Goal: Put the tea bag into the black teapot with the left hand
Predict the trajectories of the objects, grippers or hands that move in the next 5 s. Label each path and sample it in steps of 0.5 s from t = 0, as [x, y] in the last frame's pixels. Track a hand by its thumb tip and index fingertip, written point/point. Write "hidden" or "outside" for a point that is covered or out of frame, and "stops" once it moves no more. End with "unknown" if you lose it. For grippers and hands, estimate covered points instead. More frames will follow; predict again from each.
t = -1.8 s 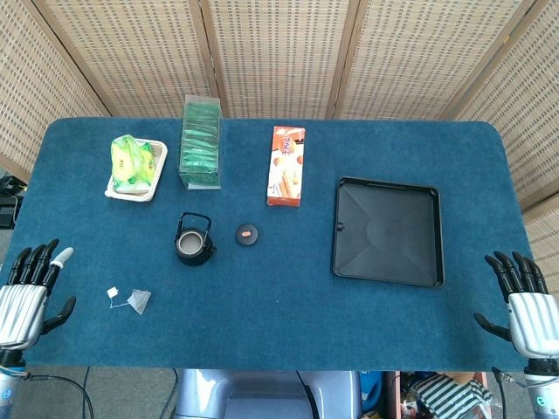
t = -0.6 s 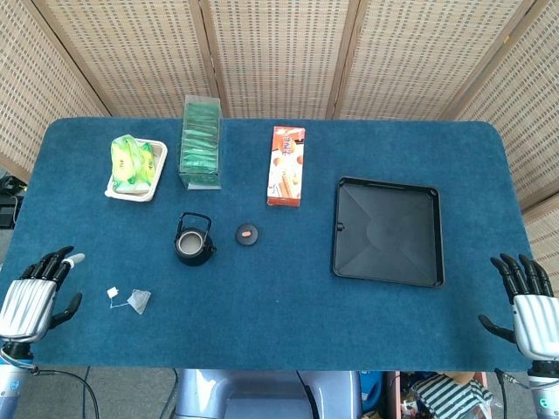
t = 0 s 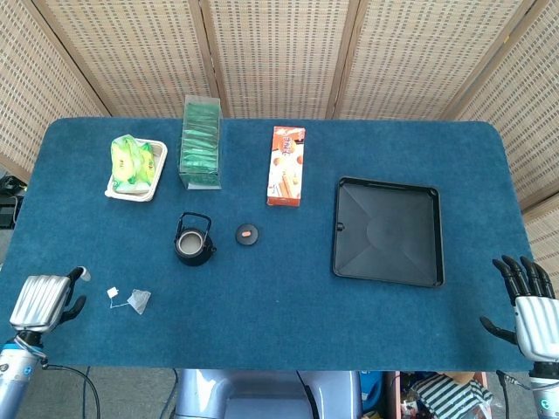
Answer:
tea bag with string and tag: [138, 300] [138, 300] [138, 300] [138, 300] [138, 300] [138, 300] [138, 300] [138, 300] [138, 300] [145, 283] [159, 272]
left robot hand: [84, 297]/[88, 278] [97, 296]/[102, 280] [106, 297]/[109, 283] [111, 298]/[114, 286] [112, 299]/[114, 287] [111, 298]/[114, 288] [111, 298]/[114, 290] [113, 298]/[114, 292] [115, 290]/[116, 283] [134, 275]/[135, 266] [145, 261]/[147, 253]
right robot hand: [481, 318]/[493, 260] [481, 318]/[493, 260] [484, 319]/[498, 262] [487, 320]/[502, 263] [489, 322]/[506, 265] [492, 324]/[508, 266] [493, 325]/[509, 266] [493, 325]/[509, 266] [493, 325]/[510, 267] stops

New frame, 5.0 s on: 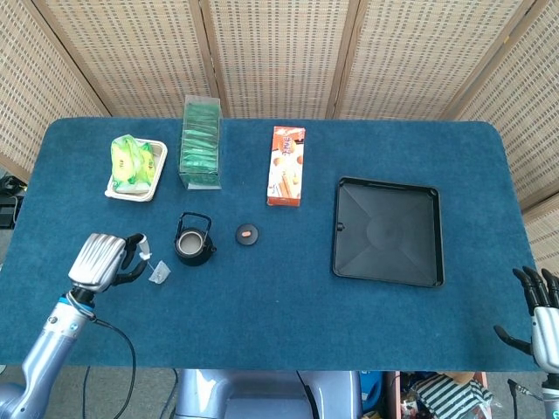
tea bag with string and tag: [159, 272] [179, 256] [189, 240] [189, 241] stops
left robot hand: [145, 261]/[147, 253] [157, 236]/[159, 228] [170, 220]/[172, 212] [164, 233]/[166, 226] [158, 251]/[161, 244] [152, 270]/[163, 248] [153, 266]/[170, 241] [163, 262]/[181, 241] [173, 265]/[188, 246] [172, 263]/[188, 242] [159, 250]/[176, 224]

